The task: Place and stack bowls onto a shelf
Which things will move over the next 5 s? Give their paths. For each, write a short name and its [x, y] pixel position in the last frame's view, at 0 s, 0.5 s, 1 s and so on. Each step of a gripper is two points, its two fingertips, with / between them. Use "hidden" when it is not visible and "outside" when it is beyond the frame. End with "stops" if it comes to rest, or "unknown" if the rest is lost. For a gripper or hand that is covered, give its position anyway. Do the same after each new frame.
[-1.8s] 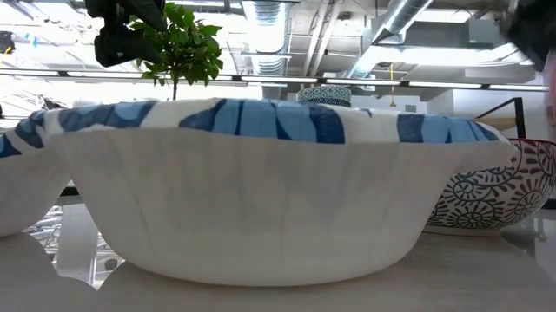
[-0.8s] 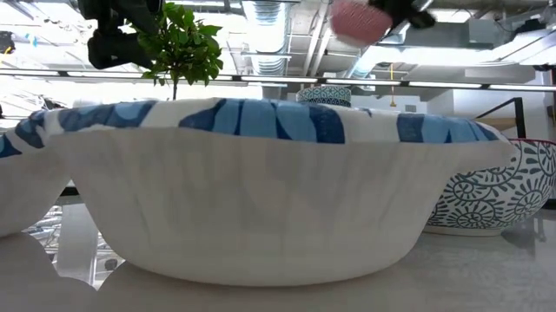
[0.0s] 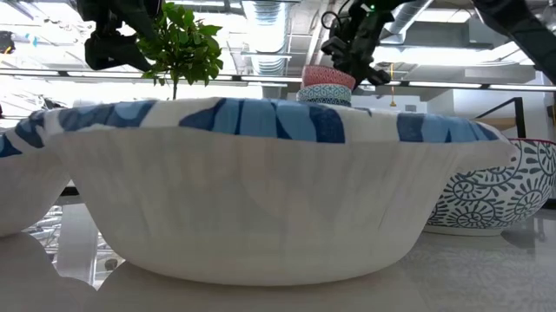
robot's right gripper: [343, 94]/[345, 95] [344, 93]/[345, 94] [338, 91]/[340, 92] [339, 92]/[340, 93] [340, 93]/[341, 93] [340, 93]/[341, 94] [340, 93]/[341, 94] [340, 92]/[342, 93] [337, 99]/[339, 100] [334, 100]/[337, 102] [327, 91]/[335, 97]

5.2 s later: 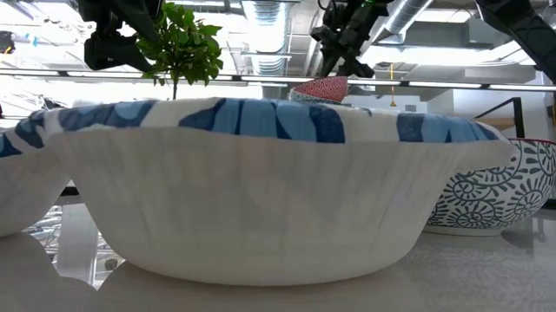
black-and-white swirl patterned bowl: [480, 185] [480, 185] [480, 185] [480, 185] [480, 185] [480, 185] [480, 185] [480, 185] [480, 185] [487, 183] [413, 44]
white paper bowl with blue rim: [275, 189] [275, 189] [275, 189] [275, 189] [275, 189] [275, 189] [275, 189] [275, 189] [275, 189] [225, 182] [215, 180]
robot's left gripper: [150, 70]/[157, 44] [152, 71]/[159, 46] [153, 72]/[161, 47] [153, 72]/[161, 47] [153, 72]/[161, 47] [151, 73]/[159, 49] [150, 74]/[159, 49] [146, 69]/[152, 42] [142, 68]/[146, 39] [138, 70]/[141, 41] [139, 70]/[141, 41]
robot's right gripper: [321, 82]/[330, 89] [331, 88]/[338, 93] [337, 92]/[337, 93] [329, 88]/[329, 89] [331, 89]/[334, 91] [328, 71]/[335, 77] [357, 3]/[361, 12] [477, 31]/[493, 47] [485, 128]/[515, 140] [510, 188]/[520, 190] [451, 75]/[453, 77]

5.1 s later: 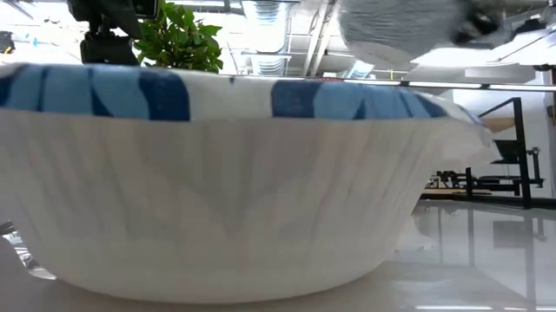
black-and-white swirl patterned bowl: [401, 23] [349, 23] [322, 56] [319, 71] [318, 77] [319, 79] stops
robot's left gripper: [139, 70]/[142, 42] [141, 72]/[145, 44] [142, 73]/[150, 47] [144, 74]/[152, 49] [144, 74]/[152, 49] [144, 74]/[152, 49] [144, 74]/[152, 49] [153, 71]/[161, 45] [223, 31]/[228, 17] [263, 53]/[263, 53] [282, 61]/[282, 61]
robot's right gripper: [428, 57]/[430, 59] [366, 34]/[368, 35] [336, 71]/[337, 72] [336, 79]/[339, 82] [335, 78]/[338, 81] [331, 76]/[340, 83] [335, 62]/[344, 70] [351, 44]/[360, 50] [348, 41]/[356, 44] [363, 55]/[363, 55] [360, 77]/[360, 77]

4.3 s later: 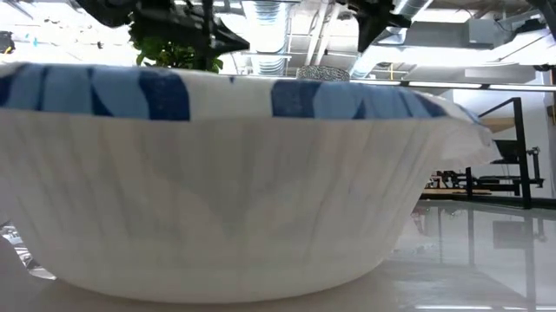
robot's left gripper: [250, 44]/[250, 44] [276, 57]/[276, 57] [281, 68]/[281, 68] [281, 76]/[281, 76] [286, 79]/[286, 79] [287, 81]/[287, 81] [288, 78]/[288, 78] [287, 81]/[287, 81] [287, 81]/[287, 81] [288, 79]/[288, 79] [292, 84]/[292, 84]
robot's right gripper: [361, 52]/[361, 52] [364, 66]/[364, 66] [357, 88]/[357, 88] stops

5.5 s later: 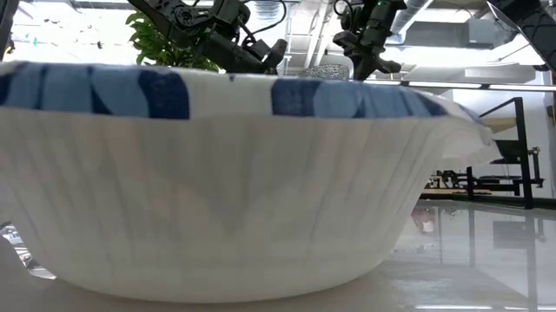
robot's left gripper: [290, 95]/[290, 95] [291, 92]/[291, 92] [289, 98]/[289, 98] [286, 83]/[286, 83] [292, 73]/[292, 73] [298, 80]/[298, 80] [295, 86]/[295, 86] [294, 97]/[294, 97] [289, 78]/[289, 78] [298, 82]/[298, 82] [296, 88]/[296, 88]
robot's right gripper: [355, 87]/[355, 87] [352, 84]/[352, 84] [355, 103]/[355, 103] [356, 109]/[356, 109] [347, 101]/[347, 101] stops

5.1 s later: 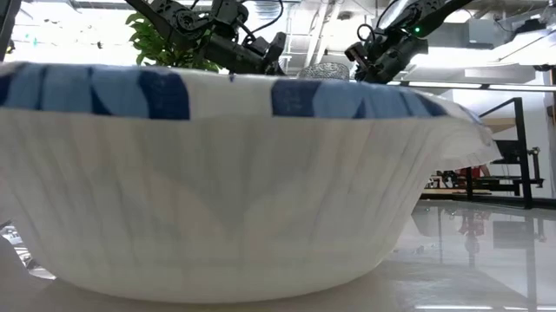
robot's left gripper: [295, 90]/[295, 90] [295, 94]/[295, 94] [296, 81]/[296, 81] [295, 88]/[295, 88] [297, 95]/[297, 95] [297, 89]/[297, 89] [303, 73]/[303, 73] [302, 88]/[302, 88] [301, 97]/[301, 97] [292, 69]/[292, 69] outside
robot's right gripper: [346, 100]/[346, 100] [348, 93]/[348, 93] [350, 87]/[350, 87] [349, 89]/[349, 89] [349, 90]/[349, 90] [349, 90]/[349, 90] [349, 90]/[349, 90] [350, 91]/[350, 91] [351, 85]/[351, 85] [352, 68]/[353, 70] [379, 47]/[379, 49]

